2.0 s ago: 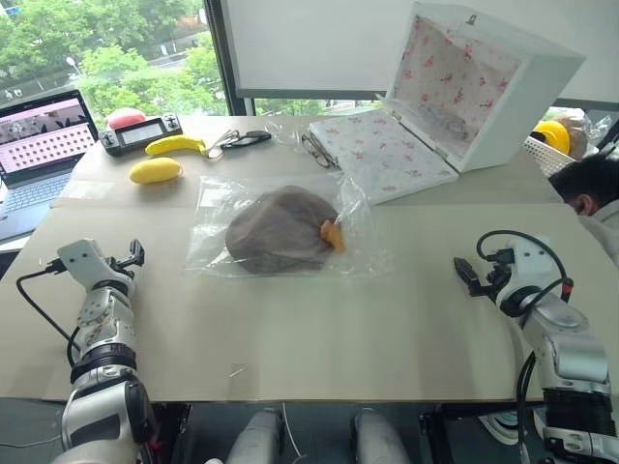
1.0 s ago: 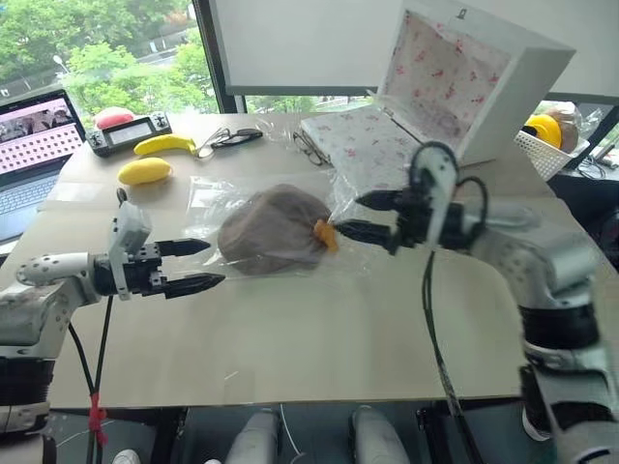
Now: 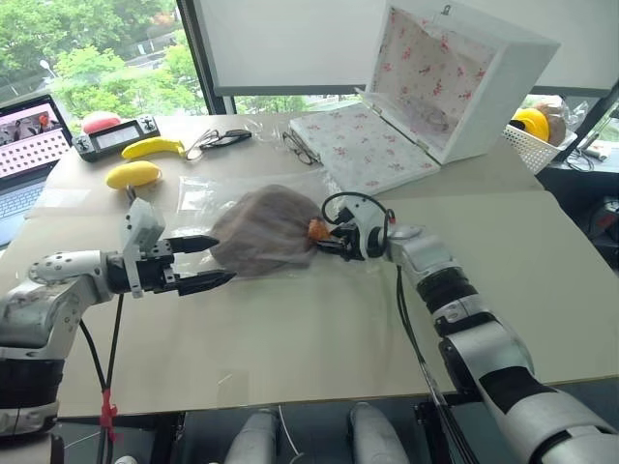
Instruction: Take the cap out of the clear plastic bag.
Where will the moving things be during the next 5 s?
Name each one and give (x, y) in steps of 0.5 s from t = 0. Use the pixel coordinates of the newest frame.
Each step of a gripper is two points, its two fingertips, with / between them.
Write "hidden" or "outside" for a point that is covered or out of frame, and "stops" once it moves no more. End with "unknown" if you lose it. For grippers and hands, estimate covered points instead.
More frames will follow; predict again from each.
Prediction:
brown cap: (266, 231) (266, 230) (264, 231) (261, 231) (271, 229) (278, 228) (280, 228) (289, 226) (289, 223) (277, 214) (265, 205)
clear plastic bag: (268, 227) (268, 226) (265, 227) (263, 228) (273, 226) (280, 224) (282, 224) (289, 223) (289, 222) (277, 216) (263, 211)
orange toy chicken drumstick: (319, 233) (326, 217) (442, 188) hidden hidden (475, 215) (478, 216) (486, 220) stops
yellow toy mango: (133, 175) (133, 174) (128, 176) (124, 178) (137, 173) (146, 169) (148, 168) (160, 166) (162, 171) (159, 168) (158, 164)
left gripper: (237, 274)/(221, 241) (238, 268)/(220, 235) (245, 267)/(227, 235) (248, 263)/(228, 232) (250, 277)/(233, 242) (251, 284)/(236, 247) (262, 272)/(245, 235) (289, 276)/(265, 239) (295, 264)/(281, 233) (279, 247)/(274, 234) (263, 242)/(258, 232)
right gripper: (314, 243)/(328, 230) (322, 227)/(334, 218) (435, 198)/(449, 189) (418, 190)/(455, 188) (370, 276)/(391, 246) (339, 317)/(354, 272) (345, 300)/(365, 260) (350, 303)/(370, 263) (350, 297)/(371, 259) stops

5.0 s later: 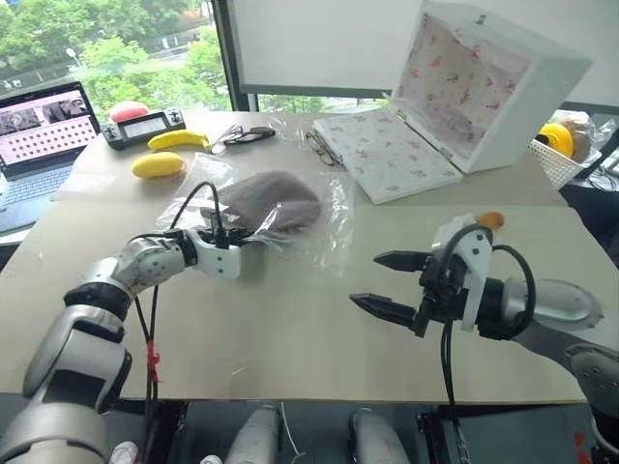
brown cap: (265, 205) (274, 247) (241, 216) (242, 216) (245, 217) (250, 219) (254, 221) (247, 223) (221, 217) stops
clear plastic bag: (263, 211) (265, 253) (242, 222) (243, 222) (247, 224) (253, 226) (257, 227) (247, 227) (219, 222) stops
yellow toy mango: (158, 164) (152, 165) (151, 166) (154, 166) (159, 169) (168, 173) (174, 177) (158, 176) (156, 164) (162, 159) (162, 158)
left gripper: (263, 242)/(258, 232) (244, 278)/(242, 273) (210, 230)/(206, 226) (220, 271)/(227, 238) (250, 300)/(259, 257) (270, 302)/(280, 269) (286, 292)/(289, 288) (276, 299)/(280, 295) (181, 279)/(185, 275) (171, 282)/(169, 263) (207, 315)/(192, 279)

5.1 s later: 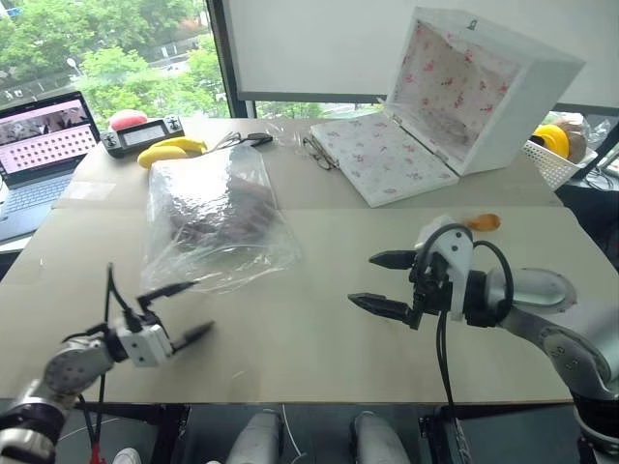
brown cap: (221, 213) (223, 213) (220, 213) (217, 211) (217, 209) (228, 205) (235, 209) (236, 210) (240, 213) (240, 214) (245, 214)
clear plastic bag: (218, 219) (220, 218) (217, 218) (215, 217) (219, 215) (222, 200) (227, 201) (227, 202) (231, 204) (231, 205) (240, 205)
orange toy chicken drumstick: (484, 223) (484, 223) (481, 222) (480, 221) (481, 221) (469, 217) (469, 216) (466, 215) stops
yellow toy mango: (162, 158) (163, 156) (160, 156) (158, 156) (160, 155) (145, 158) (144, 157) (142, 159) (144, 159) (141, 159) (138, 159)
left gripper: (215, 322)/(197, 282) (230, 305)/(211, 264) (214, 279)/(192, 239) (200, 255)/(185, 225) (215, 230)/(209, 221) (248, 201)/(243, 195) (263, 203)/(260, 199) (268, 202)/(265, 197) (274, 206)/(271, 202) (273, 206)/(270, 202) (280, 203)/(277, 200)
right gripper: (347, 296)/(368, 260) (348, 299)/(369, 263) (350, 303)/(370, 267) (349, 303)/(369, 267) (336, 289)/(357, 255) (280, 260)/(305, 229) (286, 240)/(308, 203) (295, 242)/(321, 208) (262, 275)/(288, 242) (270, 252)/(297, 226) (256, 249)/(281, 220)

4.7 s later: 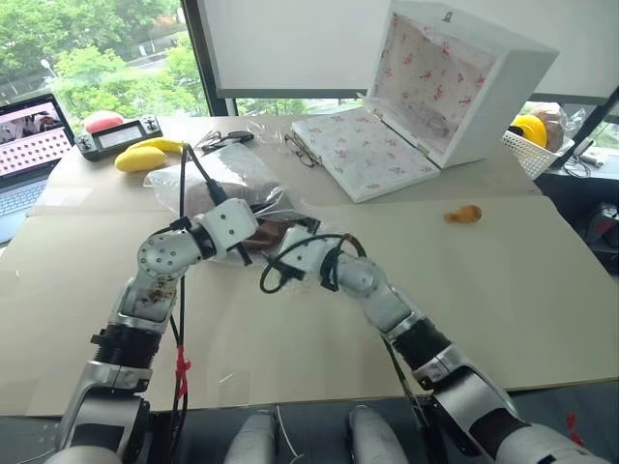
brown cap: (239, 214) (249, 214) (256, 217) (265, 222) (280, 233) (299, 249) (314, 261) (388, 196) (433, 172) (399, 249) (411, 263)
clear plastic bag: (232, 205) (246, 205) (255, 207) (262, 211) (268, 215) (273, 218) (277, 221) (279, 223) (274, 227) (268, 231) (270, 235)
left gripper: (273, 206)/(270, 202) (284, 202)/(282, 198) (289, 205)/(287, 201) (280, 225)/(278, 221) (277, 236)/(275, 232) (283, 235)/(281, 231) (288, 235)/(286, 231) (284, 246)/(282, 241) (264, 261)/(264, 256) (239, 281)/(244, 267) (245, 292)/(244, 260)
right gripper: (261, 251)/(288, 220) (252, 247)/(276, 220) (257, 241)/(271, 226) (271, 245)/(277, 239) (287, 258)/(293, 252) (307, 272)/(313, 266) (329, 279)/(336, 273) (421, 196)/(426, 188) (444, 171)/(449, 162) (366, 279)/(373, 271) (381, 315)/(401, 291)

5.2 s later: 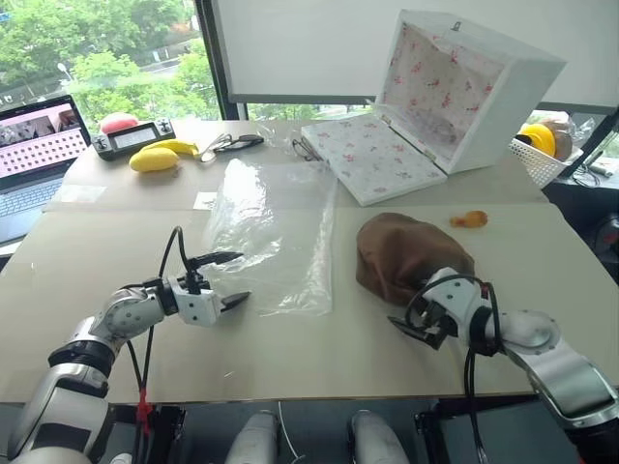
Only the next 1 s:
clear plastic bag: (272, 237) (276, 242) (285, 222)
left gripper: (251, 292)/(244, 254) (262, 308)/(249, 261) (213, 221)/(176, 209)
right gripper: (388, 317)/(416, 283) (385, 296)/(411, 271) (457, 231)/(488, 233)

